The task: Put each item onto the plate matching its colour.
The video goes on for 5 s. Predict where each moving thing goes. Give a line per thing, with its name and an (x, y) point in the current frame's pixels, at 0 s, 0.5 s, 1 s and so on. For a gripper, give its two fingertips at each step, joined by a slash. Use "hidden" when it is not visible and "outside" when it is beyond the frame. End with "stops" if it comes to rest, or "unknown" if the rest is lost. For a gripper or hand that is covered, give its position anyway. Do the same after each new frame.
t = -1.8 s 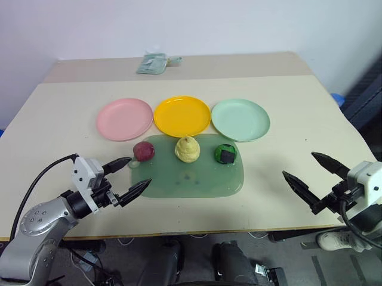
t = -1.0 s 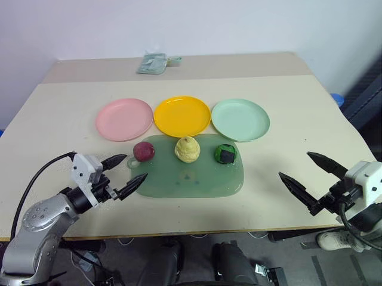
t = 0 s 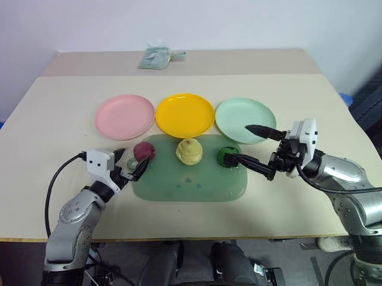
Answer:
dark red round fruit: (144, 151) (145, 150) (145, 150) (145, 150) (145, 150) (145, 150) (146, 149) (130, 122) (126, 121) (127, 126) (129, 127)
left gripper: (125, 148)/(149, 157) (123, 137)/(149, 145) (123, 128)/(149, 135) (122, 133)/(149, 138) (122, 138)/(150, 140) (121, 141)/(149, 142) (131, 144)/(158, 145) (119, 117)/(139, 118) (114, 110)/(134, 108) (115, 104)/(140, 101) (167, 117)/(183, 129)
right gripper: (226, 155)/(245, 127) (234, 140)/(256, 119) (241, 133)/(266, 117) (234, 140)/(255, 120) (227, 148)/(244, 124) (221, 152)/(235, 126) (221, 152)/(234, 124) (221, 144)/(237, 116) (221, 135)/(238, 109) (221, 131)/(240, 107) (243, 147)/(263, 127)

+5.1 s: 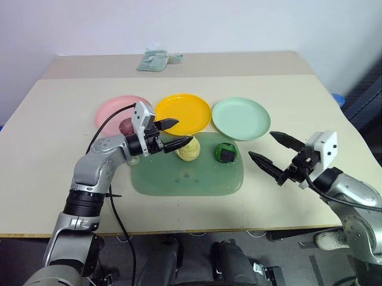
yellow pear: (189, 148) (191, 149) (192, 150) (190, 147) (185, 114) (189, 106) (192, 111) (190, 111) stops
green ball with black patch: (226, 153) (226, 153) (226, 153) (226, 153) (226, 153) (226, 153) (225, 153) (224, 153) (223, 153) (221, 152) (226, 114)
left gripper: (179, 121)/(193, 137) (189, 132)/(200, 153) (193, 132)/(205, 151) (194, 132)/(204, 146) (181, 101)/(197, 107) (175, 89)/(198, 90) (173, 96)/(195, 103) (166, 118)/(178, 139) (162, 139)/(170, 165) (162, 139)/(172, 165) (162, 132)/(176, 154)
right gripper: (248, 151)/(269, 132) (258, 156)/(282, 138) (262, 154)/(288, 137) (263, 150)/(289, 133) (260, 144)/(287, 126) (257, 140)/(284, 121) (246, 142)/(271, 123) (224, 149)/(244, 128) (215, 161)/(230, 141) (217, 152)/(224, 144) (224, 113)/(233, 107)

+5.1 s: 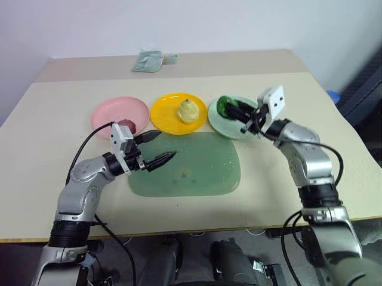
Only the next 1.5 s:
green ball with black patch: (227, 107) (236, 106) (239, 115) (241, 114)
left gripper: (162, 131)/(177, 152) (157, 119)/(177, 133) (153, 107)/(177, 117) (155, 119)/(177, 132)
right gripper: (225, 105)/(235, 100) (236, 95)/(253, 90) (243, 94)/(268, 88) (249, 144)/(273, 131)

